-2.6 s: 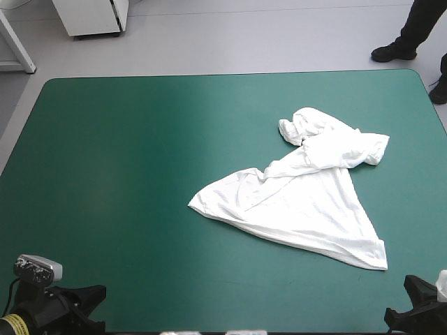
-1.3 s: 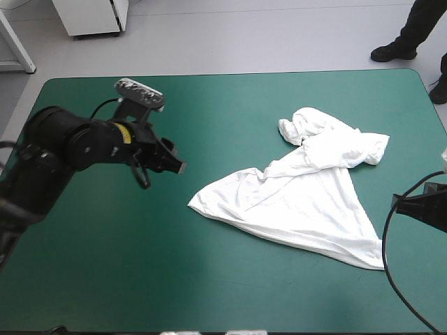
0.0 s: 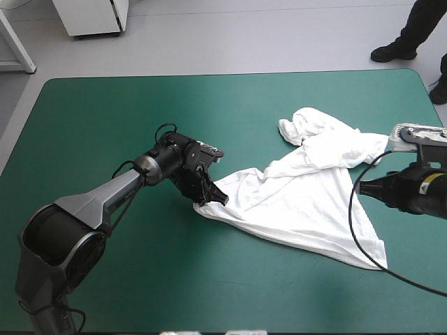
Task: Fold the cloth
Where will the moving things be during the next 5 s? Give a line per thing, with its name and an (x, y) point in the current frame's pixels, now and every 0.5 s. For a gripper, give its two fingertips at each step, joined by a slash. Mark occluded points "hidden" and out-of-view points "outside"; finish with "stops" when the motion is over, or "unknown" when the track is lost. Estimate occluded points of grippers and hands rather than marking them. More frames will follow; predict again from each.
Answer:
white T-shirt: (308, 193) (308, 193) (308, 193) (308, 193) (305, 171) (277, 168) (278, 151) (219, 120) (243, 136) (256, 67) (253, 75)
left gripper: (198, 202)/(202, 204) (198, 202)/(202, 204) (198, 202)/(202, 204) (198, 202)/(202, 204) (187, 172)/(190, 175) (137, 119)/(140, 122) (83, 53)/(90, 57) outside (62, 0)/(69, 0) outside outside
right gripper: (388, 176)/(411, 174) (376, 245)/(405, 250) (366, 253)/(389, 260) (371, 252)/(375, 255) (382, 214)/(385, 217) (407, 150)/(410, 146) (446, 89)/(446, 88) outside (443, 3)/(446, 1) outside outside

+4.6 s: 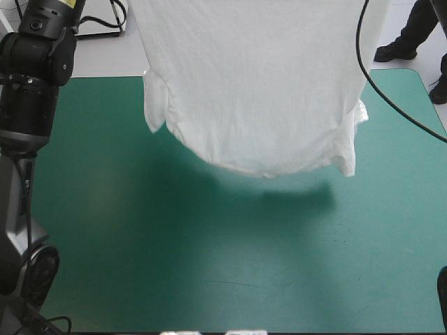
white T-shirt: (257, 59) (253, 77) (249, 95) (250, 126) (252, 152) (252, 167) (252, 182) (252, 188) stops
left gripper: outside outside (183, 91)/(186, 93) (174, 148)/(177, 151) (162, 197)/(167, 200) (148, 211)/(160, 214) (133, 225)/(152, 228) (134, 195)/(153, 197) (145, 151)/(162, 152) (154, 155)/(173, 157) (162, 159)/(175, 160)
right gripper: outside outside (326, 114)/(330, 116) (338, 162)/(342, 163) (349, 202)/(356, 202) (354, 212)/(369, 211) (359, 222)/(382, 220) (359, 204)/(387, 205) (357, 173)/(384, 179) (349, 160)/(376, 165) (342, 150)/(367, 155)

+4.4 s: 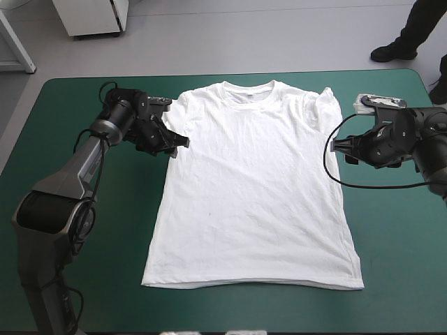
white T-shirt: (252, 188) (252, 188) (252, 188) (252, 188) (252, 188) (251, 175) (248, 150) (245, 127) (246, 103) (251, 93) (252, 116)
left gripper: (152, 154)/(173, 156) (160, 158)/(174, 160) (168, 162)/(175, 163) (172, 163)/(176, 165) (172, 163)/(176, 165) (162, 142)/(165, 144) (141, 102)/(145, 105) (124, 63)/(128, 66) (139, 30)/(143, 32) (159, 38)/(163, 40) (169, 97)/(173, 99)
right gripper: (351, 162)/(377, 167) (343, 152)/(368, 157) (336, 141)/(360, 147) (323, 150)/(344, 152) (322, 160)/(332, 161) (337, 144)/(340, 144) (356, 112)/(360, 113) (373, 82)/(376, 83) (360, 57)/(363, 58) (342, 56)/(345, 57) (334, 107)/(337, 108)

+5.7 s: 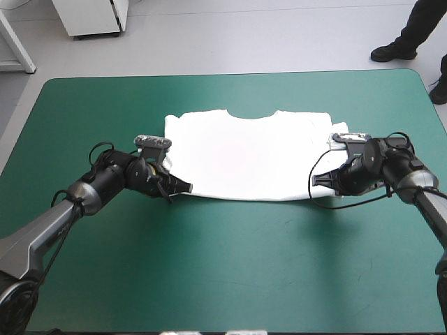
white T-shirt: (253, 157) (252, 180) (252, 180) (252, 180) (252, 180) (252, 180) (251, 180) (248, 179) (246, 180) stops
left gripper: (168, 190)/(171, 192) (158, 228)/(162, 229) (141, 208)/(156, 210) (129, 191)/(149, 194) (126, 183)/(145, 186) (126, 181)/(145, 184) (126, 181)/(145, 184) (126, 182)/(145, 185) (126, 184)/(146, 187) (127, 186)/(146, 189) (131, 193)/(151, 196)
right gripper: (337, 193)/(340, 194) (340, 222)/(345, 223) (346, 204)/(365, 206) (354, 184)/(381, 188) (353, 171)/(376, 176) (342, 172)/(356, 175) (338, 169)/(341, 171) (311, 157)/(316, 158) (311, 160)/(323, 161) (311, 162)/(331, 163) (320, 171)/(345, 173)

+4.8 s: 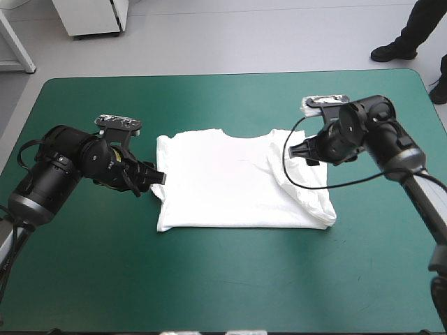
white T-shirt: (244, 180) (244, 180) (244, 180) (244, 180) (244, 180) (244, 180) (244, 180) (244, 164) (244, 152) stops
left gripper: (127, 188)/(147, 190) (136, 203)/(157, 205) (146, 217)/(168, 220) (158, 223)/(174, 224) (170, 223)/(174, 224) (168, 220)/(173, 222) (165, 213)/(169, 215) (165, 173)/(169, 174) (169, 137)/(173, 138) (171, 137)/(181, 138) (172, 141)/(190, 141)
right gripper: (311, 164)/(335, 165) (336, 181)/(361, 186) (361, 199)/(386, 207) (357, 206)/(382, 212) (336, 216)/(359, 220) (326, 223)/(343, 226) (327, 218)/(331, 219) (325, 177)/(328, 179) (314, 139)/(318, 141) (308, 138)/(319, 139) (301, 140)/(320, 142)

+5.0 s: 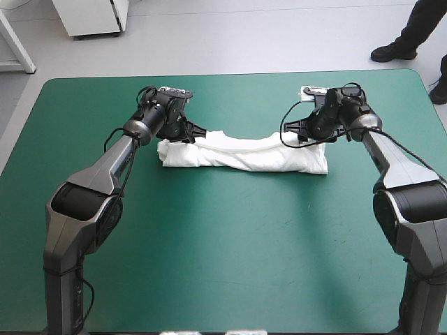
white T-shirt: (244, 151) (244, 151) (244, 151) (244, 151) (243, 151) (243, 151) (241, 147) (237, 144) (232, 143) (223, 143) (213, 142)
left gripper: (172, 141)/(191, 142) (185, 128)/(194, 130) (213, 136)/(218, 137) (239, 158)/(244, 160) (240, 160)/(244, 161) (240, 162)/(244, 163) (240, 162)/(244, 163) (240, 162)/(244, 163) (217, 159)/(221, 160) (172, 168)/(177, 169) (135, 193)/(139, 195)
right gripper: (301, 140)/(321, 142) (322, 127)/(341, 130) (334, 122)/(351, 126) (337, 123)/(353, 127) (323, 136)/(339, 140) (309, 150)/(326, 153) (303, 143)/(307, 144) (292, 130)/(295, 132) (280, 126)/(283, 129) (259, 124)/(262, 127) (228, 124)/(230, 126)

